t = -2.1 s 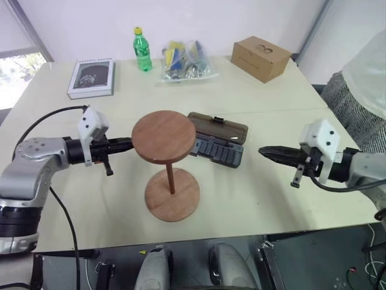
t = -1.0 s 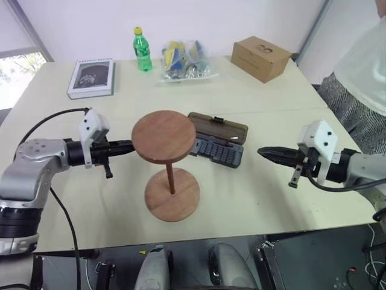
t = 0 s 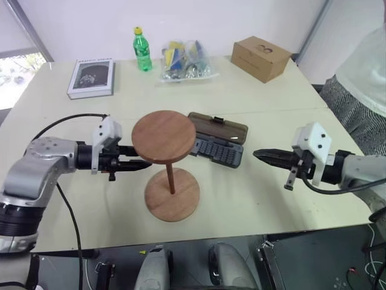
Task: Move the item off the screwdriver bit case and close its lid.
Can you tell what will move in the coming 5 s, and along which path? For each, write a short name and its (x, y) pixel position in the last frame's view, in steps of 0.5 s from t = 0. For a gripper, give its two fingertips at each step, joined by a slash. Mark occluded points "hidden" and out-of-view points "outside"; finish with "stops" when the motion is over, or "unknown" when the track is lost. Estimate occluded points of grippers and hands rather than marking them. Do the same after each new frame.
wooden stand with two round discs: (168, 164) (168, 164) (167, 160) (167, 154) (114, 111) (31, 115) (23, 124) (23, 129) (24, 130) (31, 135) (28, 137)
left gripper: (152, 164)/(151, 152) (163, 179)/(159, 151) (176, 180)/(173, 159) (189, 173)/(188, 167) (138, 124)/(134, 120) (45, 117)/(37, 117) (43, 134)/(36, 136) (51, 145)/(36, 150) (48, 136)/(12, 145) (132, 142)/(101, 137) (167, 143)/(148, 128)
right gripper: (253, 154)/(253, 152) (252, 154)/(253, 152) (252, 154)/(253, 152) (253, 153)/(254, 151) (245, 155)/(246, 153) (237, 153)/(238, 152) (237, 154)/(238, 153) (237, 155)/(237, 153) (235, 156)/(236, 153) (236, 138)/(237, 136) (239, 130)/(242, 125)

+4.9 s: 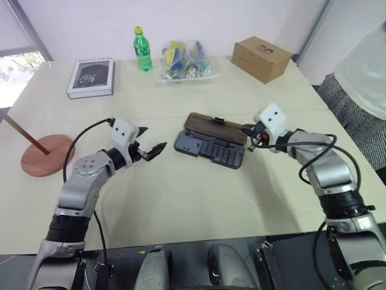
wooden stand with two round discs: (28, 137) (28, 137) (28, 137) (28, 137) (28, 137) (22, 141) (22, 141) (22, 141) (22, 141) (22, 142) (18, 145)
screwdriver bit case with translucent lid: (211, 140) (211, 140) (211, 140) (211, 140) (210, 140) (206, 140) (206, 140) (206, 140) (205, 141) (201, 142) (195, 146)
left gripper: (166, 143)/(148, 128) (169, 144)/(151, 128) (169, 144)/(150, 128) (168, 143)/(149, 127) (167, 144)/(148, 128) (163, 142)/(143, 127) (162, 141)/(142, 125) (161, 139)/(139, 123) (154, 136)/(132, 119) (155, 133)/(133, 116) (159, 134)/(138, 117)
right gripper: (241, 129)/(242, 126) (231, 133)/(240, 121) (231, 134)/(238, 120) (232, 133)/(237, 120) (234, 133)/(237, 122) (233, 134)/(235, 123) (227, 133)/(233, 122) (230, 132)/(233, 123) (234, 132)/(234, 125) (231, 133)/(231, 126) (223, 138)/(226, 128)

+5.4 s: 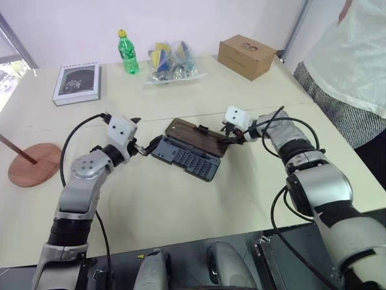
screwdriver bit case with translucent lid: (190, 150) (190, 150) (189, 150) (184, 157) (178, 167) (181, 167) stops
left gripper: (162, 135)/(141, 118) (163, 133)/(141, 117) (163, 132)/(142, 116) (162, 133)/(141, 116) (161, 133)/(140, 117) (162, 132)/(140, 116) (162, 142)/(145, 126) (164, 157)/(151, 142) (165, 172)/(158, 159) (165, 172)/(164, 169) (166, 176)/(165, 173)
right gripper: (217, 141)/(222, 129) (218, 139)/(221, 132) (218, 137)/(218, 134) (205, 135)/(205, 132) (189, 135)/(189, 132) (193, 138)/(193, 136) (198, 140)/(198, 132) (200, 142)/(201, 126) (202, 144)/(204, 119) (200, 141)/(205, 118) (199, 144)/(205, 124)

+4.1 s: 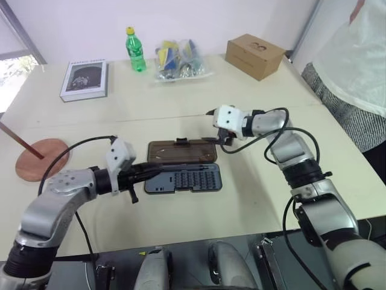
screwdriver bit case with translucent lid: (183, 166) (183, 166) (182, 166) (182, 166) (182, 166) (177, 164) (174, 158) (173, 155) (173, 159) (170, 160) (169, 161)
left gripper: (165, 169)/(163, 166) (166, 172)/(164, 170) (166, 176)/(165, 174) (167, 179)/(166, 177) (167, 178)/(165, 176) (163, 176)/(162, 174) (163, 175)/(162, 172) (165, 172)/(163, 169) (165, 167)/(163, 165) (151, 141)/(150, 139) (134, 109)/(133, 107)
right gripper: (201, 138)/(206, 114) (200, 142)/(205, 119) (199, 145)/(205, 125) (198, 147)/(206, 131) (200, 144)/(203, 138) (201, 143)/(202, 140) (197, 131)/(197, 129) (194, 126)/(195, 123) (195, 134)/(196, 132) stops

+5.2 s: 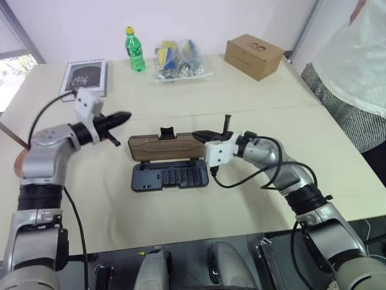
screwdriver bit case with translucent lid: (169, 161) (169, 162) (170, 163) (173, 170) (175, 175) (175, 175) (175, 175) (174, 175) (173, 176) stops
left gripper: (131, 115)/(130, 112) (138, 130)/(137, 127) (144, 144)/(143, 142) (134, 163)/(133, 160) (134, 170)/(134, 167) (154, 154)/(154, 151) (169, 148)/(168, 146) (174, 152)/(173, 149) (179, 155)/(177, 153) (182, 158)/(181, 156) (182, 159)/(181, 157)
right gripper: (192, 135)/(193, 133) (196, 143)/(195, 129) (199, 152)/(198, 125) (224, 153)/(225, 124) (225, 158)/(229, 134) (199, 169)/(201, 158) (182, 186)/(183, 183) (179, 188)/(179, 185) (176, 190)/(176, 187) (173, 193)/(174, 190) (172, 193)/(173, 189)

